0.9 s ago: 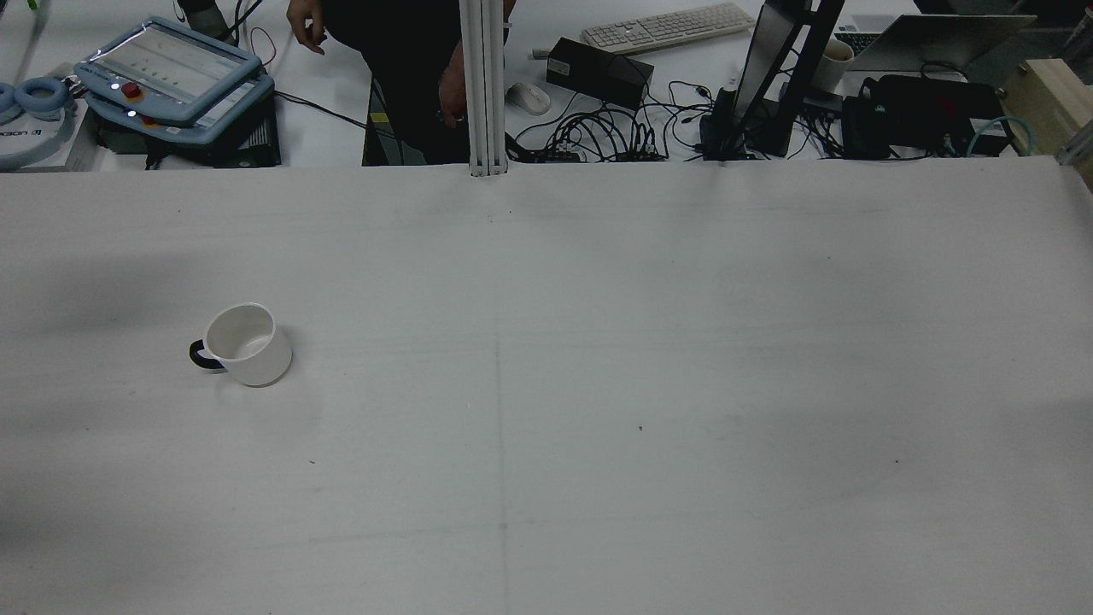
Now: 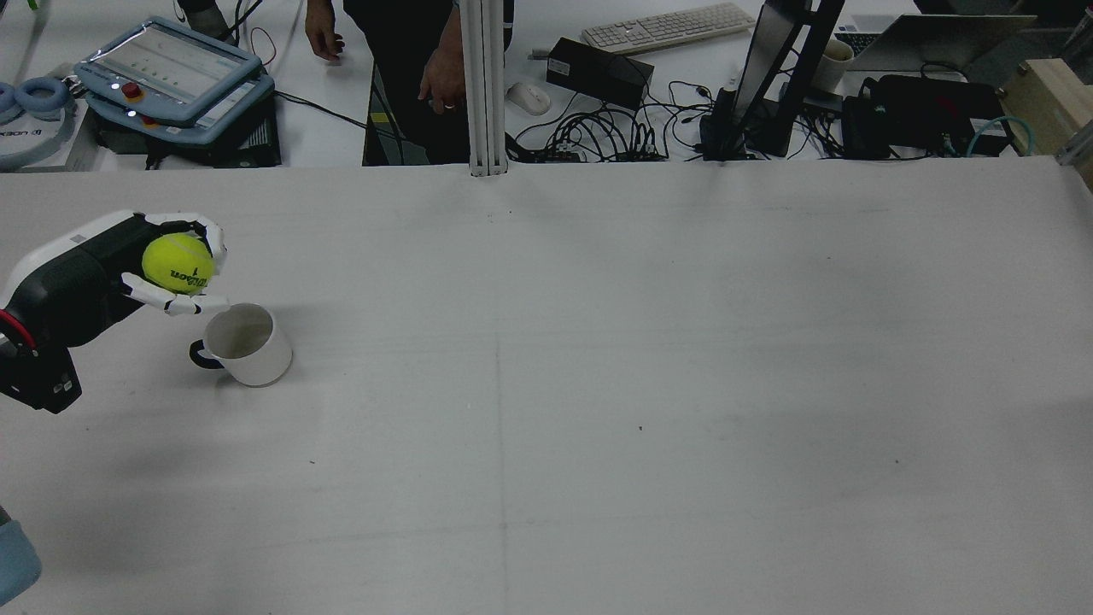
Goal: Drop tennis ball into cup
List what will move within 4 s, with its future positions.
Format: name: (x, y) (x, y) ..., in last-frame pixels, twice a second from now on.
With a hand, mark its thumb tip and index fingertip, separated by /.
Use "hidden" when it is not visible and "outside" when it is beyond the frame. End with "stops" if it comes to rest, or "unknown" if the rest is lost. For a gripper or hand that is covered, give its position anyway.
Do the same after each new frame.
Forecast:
yellow tennis ball: (178, 263) (193, 270) (196, 266) (198, 260) (199, 258) (199, 258) (208, 274) (235, 318) (249, 342)
robot hand: (227, 302)/(222, 261) (243, 307)/(232, 268) (245, 305)/(235, 264) (245, 293)/(240, 255) (244, 287)/(245, 210) (244, 287)/(249, 206) (241, 280)/(245, 198) (232, 261)/(226, 172) (227, 251)/(217, 159)

